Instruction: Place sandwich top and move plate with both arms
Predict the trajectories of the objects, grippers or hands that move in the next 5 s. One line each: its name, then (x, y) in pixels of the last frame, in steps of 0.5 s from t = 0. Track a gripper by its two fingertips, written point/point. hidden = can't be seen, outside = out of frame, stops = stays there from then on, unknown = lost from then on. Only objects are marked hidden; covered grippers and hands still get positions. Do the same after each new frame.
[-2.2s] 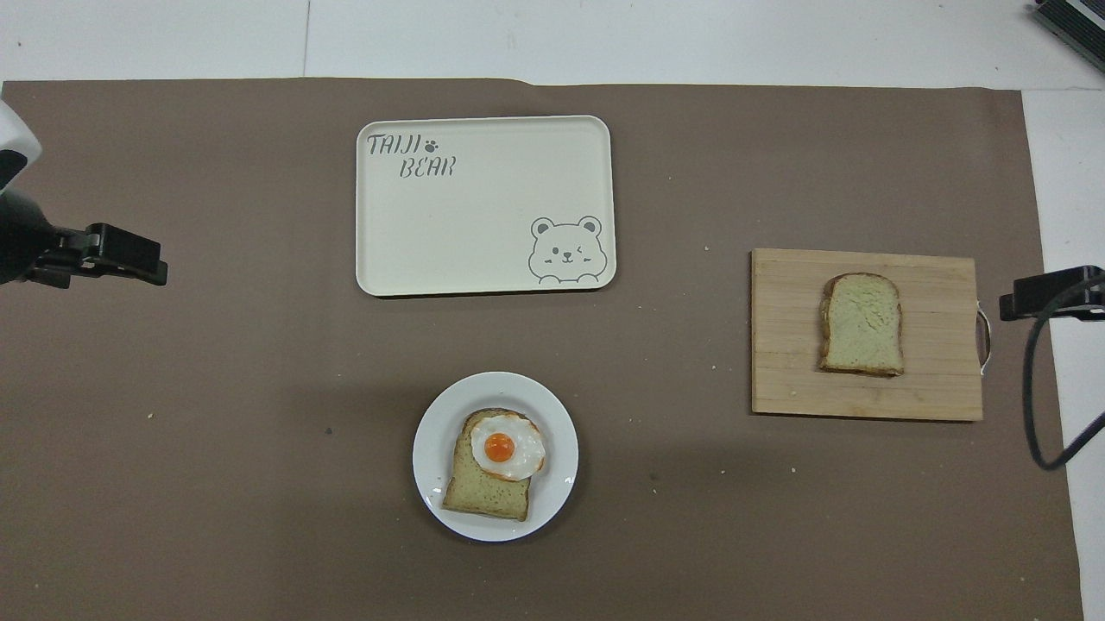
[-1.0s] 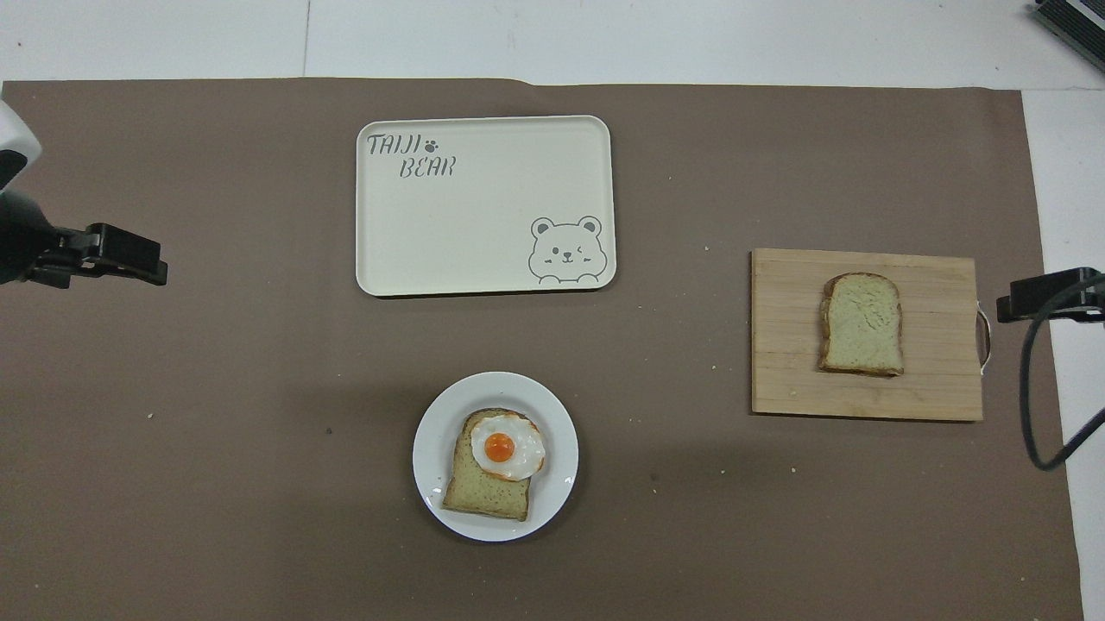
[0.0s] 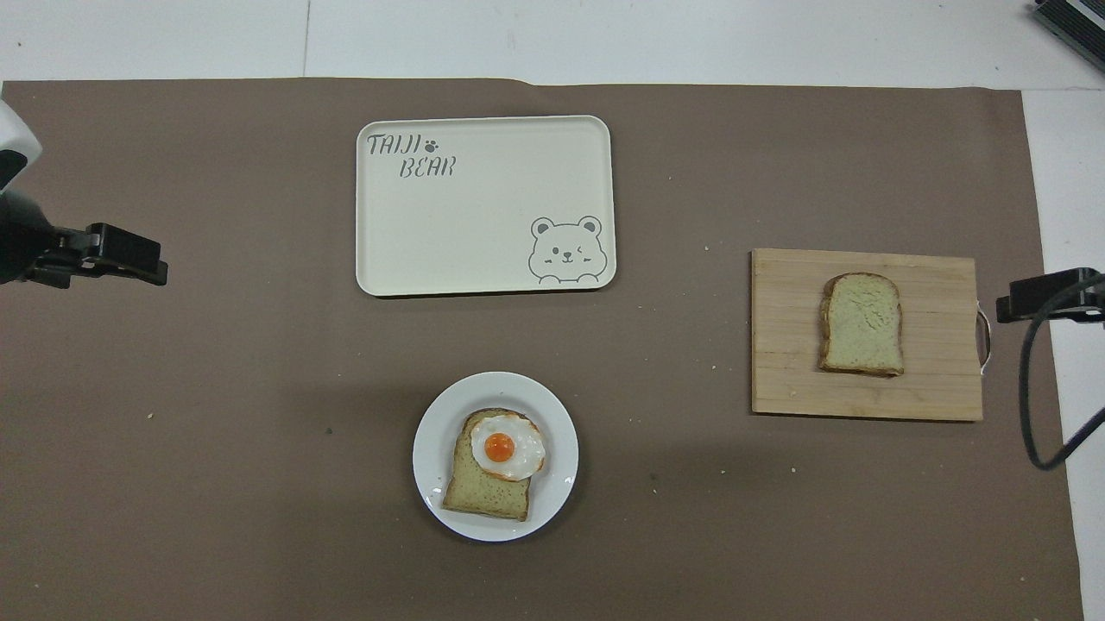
robot's right gripper: outside/(1006, 310) outside/(1006, 310) outside/(1006, 310) outside/(1006, 310) (1094, 316)/(997, 308) (1065, 294)/(977, 288) (1025, 271)/(951, 261) (975, 265)/(916, 261) (925, 281)/(872, 280) (913, 296)/(862, 296) (892, 301)/(865, 301)

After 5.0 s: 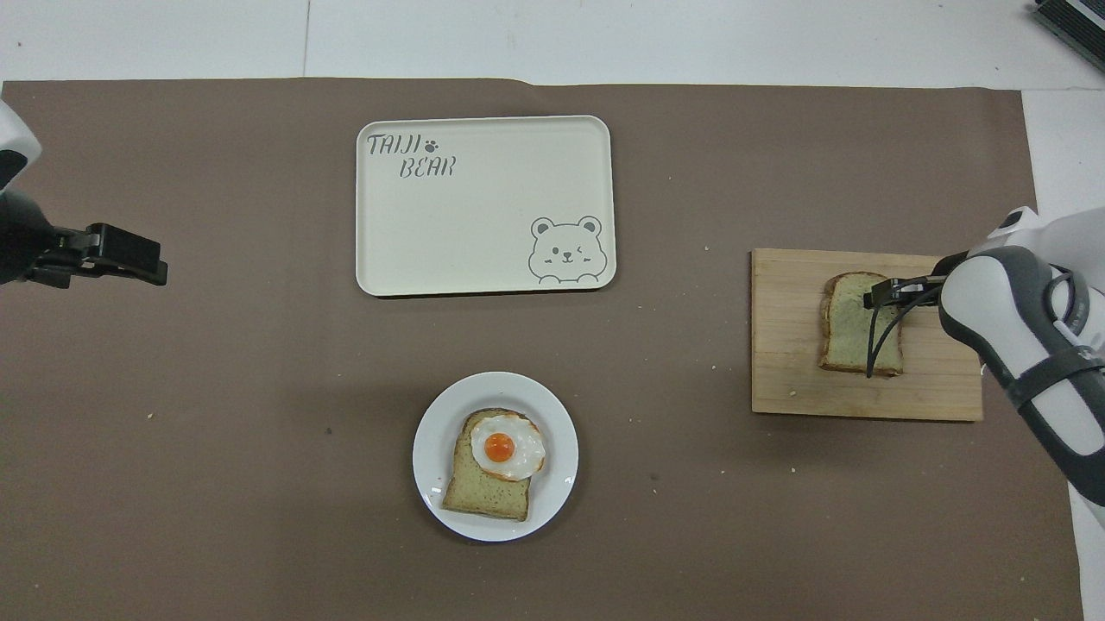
plain bread slice: (862, 324) (860, 323) (859, 319) (856, 323) (818, 339) (742, 353) (642, 373) (515, 427) (492, 440) stops
robot's left gripper: (149, 275)/(56, 279) (149, 275)/(56, 279) (149, 275)/(56, 279) (149, 275)/(56, 279) (149, 275)/(56, 279) (149, 275)/(56, 279) (149, 275)/(56, 279) (149, 275)/(56, 279) (149, 275)/(56, 279) (150, 275)/(56, 279) (203, 298)/(118, 302)
robot's right gripper: (893, 301)/(864, 301) (886, 301)/(873, 301) (883, 299)/(876, 299) (888, 285)/(881, 285) (846, 307)/(839, 308) (726, 333)/(718, 333) (608, 365)/(599, 365) (535, 395)/(526, 395) (516, 411)/(507, 412) (522, 412)/(513, 412) (559, 396)/(503, 401)

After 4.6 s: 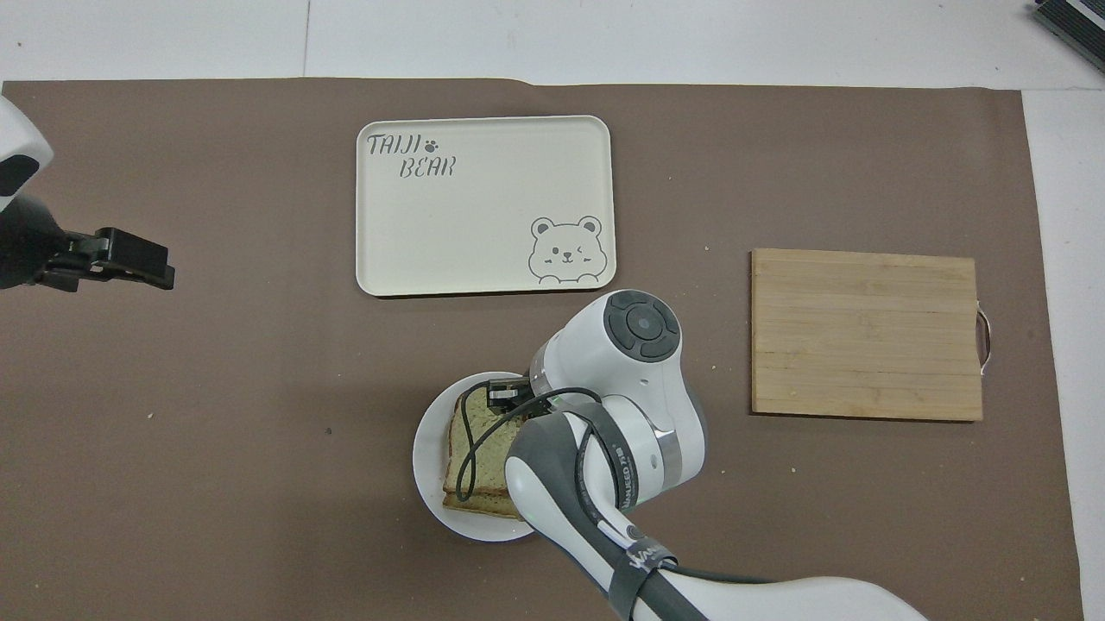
plain bread slice: (489, 440) (489, 440) (489, 440) (489, 440) (489, 440) (489, 440) (491, 440) (500, 442) (503, 438) (497, 419) (479, 369)
white round plate: (495, 455) (495, 455) (495, 455) (495, 455) (495, 455) (495, 455) (497, 456) (503, 457) (503, 455) (497, 438) (484, 390)
bread slice with egg topping: (490, 466) (490, 466) (490, 466) (490, 466) (490, 466) (490, 466) (492, 466) (498, 467) (499, 463) (494, 447) (478, 399)
fried egg: hidden hidden (508, 447) (508, 447) (508, 447) (508, 447) (510, 447) (517, 448) (517, 443) (511, 425) (498, 375)
robot's left gripper: (155, 278)/(63, 282) (231, 306)/(152, 310) (331, 349)/(265, 349) (396, 388)/(340, 386) (421, 425)/(372, 419) (437, 443)/(409, 437) (446, 450)/(420, 444) (444, 447)/(437, 446) (449, 449)/(445, 448) (434, 437)/(431, 436) (415, 395)/(413, 395)
robot's right gripper: (527, 412)/(508, 412) (572, 381)/(510, 388) (660, 312)/(593, 318) (748, 283)/(670, 286) (838, 288)/(751, 284) (943, 294)/(849, 279) (1048, 300)/(949, 276) outside/(1010, 284) (1078, 310)/(982, 300) (1086, 308)/(990, 299) (1095, 313)/(997, 309)

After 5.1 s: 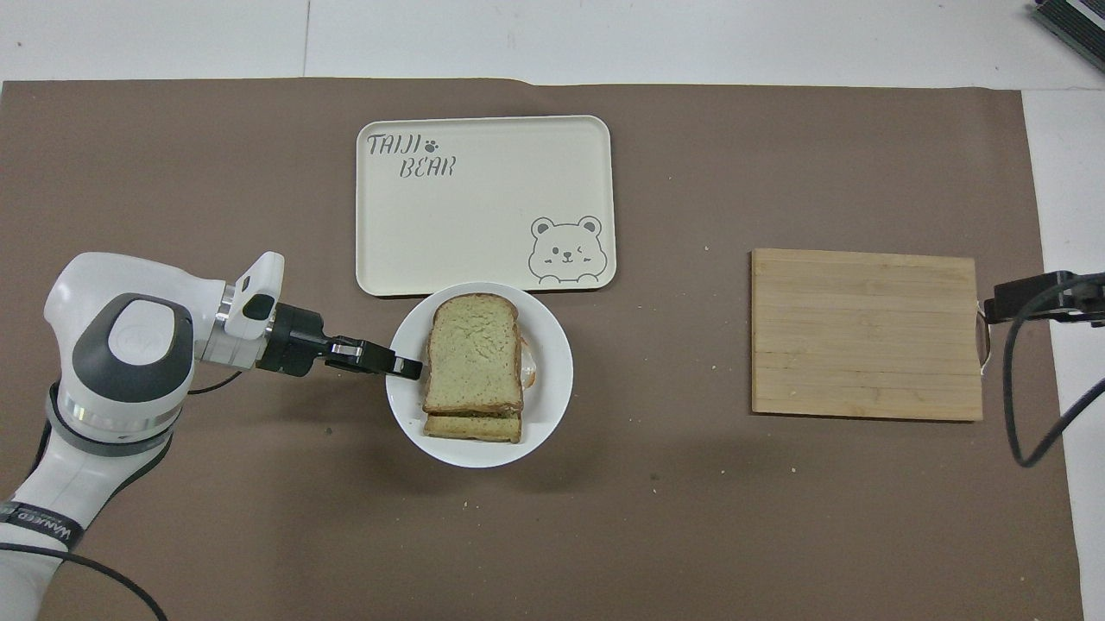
plain bread slice: (473, 354) (464, 264) (466, 192) (468, 174) (465, 189) (466, 195) (474, 198) stops
white round plate: (480, 374) (470, 287) (473, 215) (473, 195) (470, 208) (470, 214) (480, 216) stops
bread slice with egg topping: (473, 383) (466, 294) (471, 223) (472, 202) (468, 215) (468, 219) (478, 221) stops
fried egg: (494, 359) (487, 270) (490, 200) (489, 182) (485, 195) (484, 202) (494, 205) stops
robot's left gripper: (412, 379)/(410, 379) (402, 292)/(399, 293) (399, 217)/(397, 220) (408, 201)/(405, 203) (406, 213)/(403, 215) (418, 218)/(415, 220) (420, 223)/(413, 226) (401, 201)/(367, 212) (338, 184)/(285, 180) (234, 179)/(156, 170) (152, 219)/(61, 215)

